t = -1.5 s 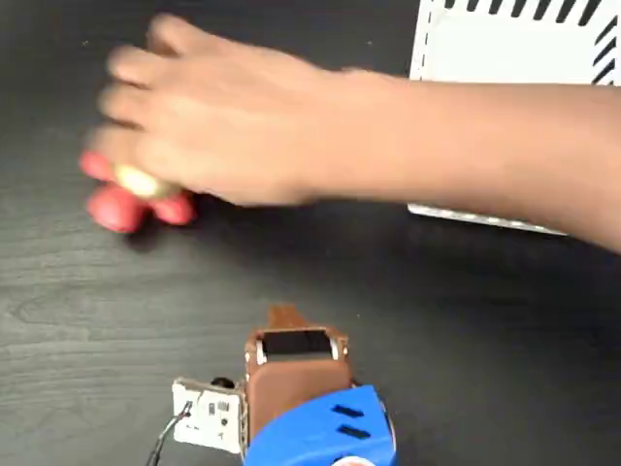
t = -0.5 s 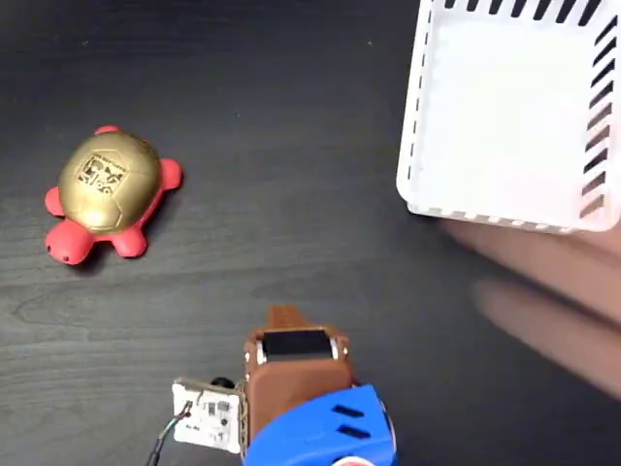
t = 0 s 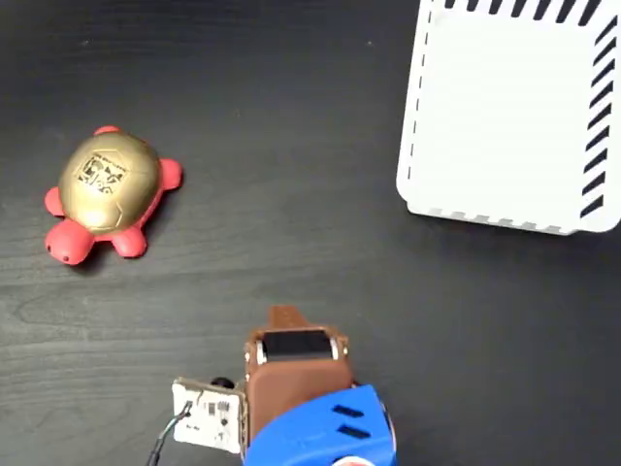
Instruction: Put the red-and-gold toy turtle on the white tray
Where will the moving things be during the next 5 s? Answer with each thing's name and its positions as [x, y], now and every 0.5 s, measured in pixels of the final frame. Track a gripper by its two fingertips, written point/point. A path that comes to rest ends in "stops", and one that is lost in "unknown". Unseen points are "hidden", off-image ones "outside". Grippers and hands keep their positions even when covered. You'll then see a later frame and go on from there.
robot gripper: [276, 308]/[289, 307] [276, 308]/[289, 307] [276, 308]/[289, 307] [276, 308]/[289, 307] [276, 308]/[289, 307] [275, 308]/[289, 307] [268, 310]/[281, 309] [203, 238]/[221, 231] [142, 177]/[167, 160] [105, 177]/[154, 140] [95, 189]/[159, 147]

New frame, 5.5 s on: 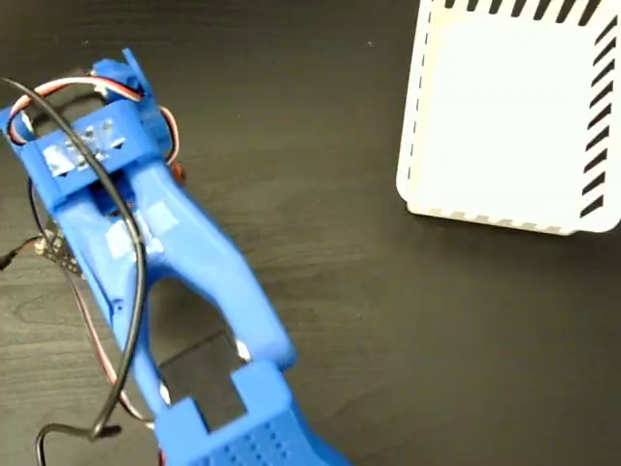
red-and-gold toy turtle: [111, 192] [111, 190] [112, 189] [109, 181] [95, 152] [192, 114] [378, 73] [538, 64] [526, 70] [518, 86] [513, 96]
robot gripper: [91, 206]/[169, 161] [91, 205]/[163, 162] [90, 204]/[156, 163] [86, 197]/[148, 156] [70, 167]/[134, 125] [164, 117]/[236, 91] [350, 68]/[425, 66] [510, 59]/[579, 70] [499, 67]/[566, 76] [491, 84]/[559, 90] [486, 92]/[570, 93]

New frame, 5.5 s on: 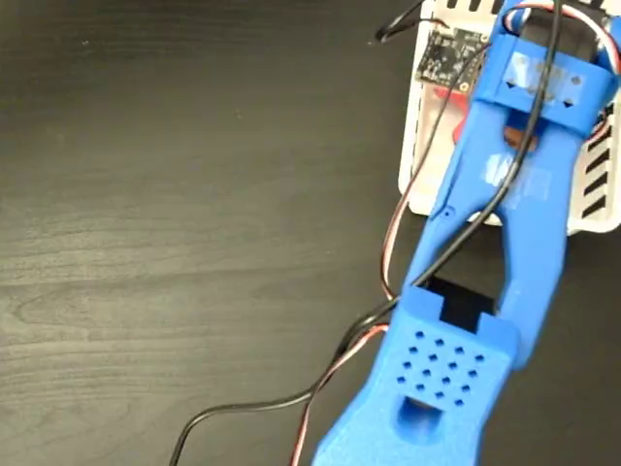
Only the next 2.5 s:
robot gripper: [481, 99]/[580, 97] [454, 29]/[537, 26] [227, 19]/[250, 12] [247, 152]/[265, 147] [266, 285]/[280, 283] [269, 306]/[283, 305]

